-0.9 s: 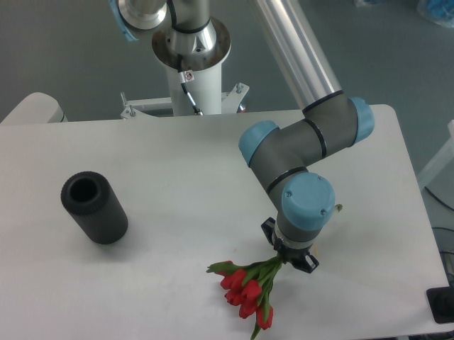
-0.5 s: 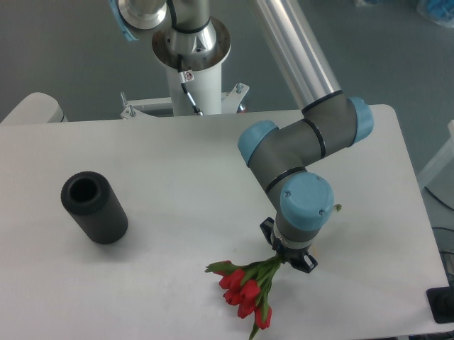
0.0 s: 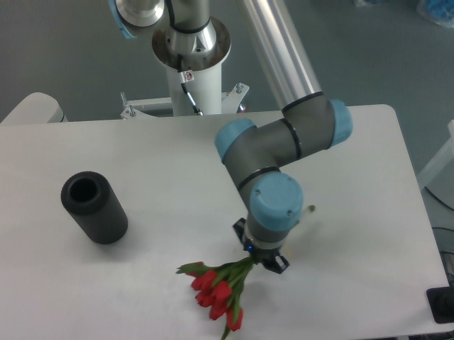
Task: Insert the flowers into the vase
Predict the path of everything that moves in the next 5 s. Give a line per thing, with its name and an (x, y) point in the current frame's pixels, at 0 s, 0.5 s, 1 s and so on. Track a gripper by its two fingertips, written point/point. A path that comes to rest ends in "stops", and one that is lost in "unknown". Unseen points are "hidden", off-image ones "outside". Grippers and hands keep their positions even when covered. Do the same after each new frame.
red tulip bouquet: (232, 278) (183, 292) (114, 305) (56, 257) (40, 195) (34, 167) (28, 163) (27, 167) (29, 168) (32, 172) (36, 179)
gripper: (261, 257)/(257, 252) (210, 266)/(205, 261) (152, 290)/(146, 285) (93, 257)/(89, 252) (61, 196)/(57, 190) (48, 167)/(44, 161) (38, 173)/(35, 167) (36, 180)/(33, 173) (41, 180)/(38, 173) (48, 183)/(45, 175) (57, 191)/(52, 180)

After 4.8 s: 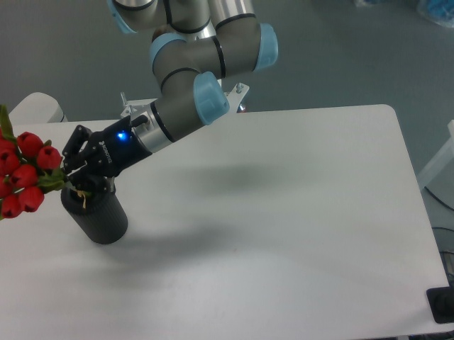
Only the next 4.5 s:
red tulip bouquet: (34, 176) (41, 184) (49, 189) (53, 186) stops
gripper: (55, 190)/(51, 180) (61, 192)/(56, 178) (66, 198)/(60, 176) (71, 202)/(63, 171) (87, 207)/(74, 168) (120, 211)/(102, 173) (157, 214)/(133, 178) (216, 221)/(186, 190) (300, 246)/(265, 218) (316, 260)/(287, 228)

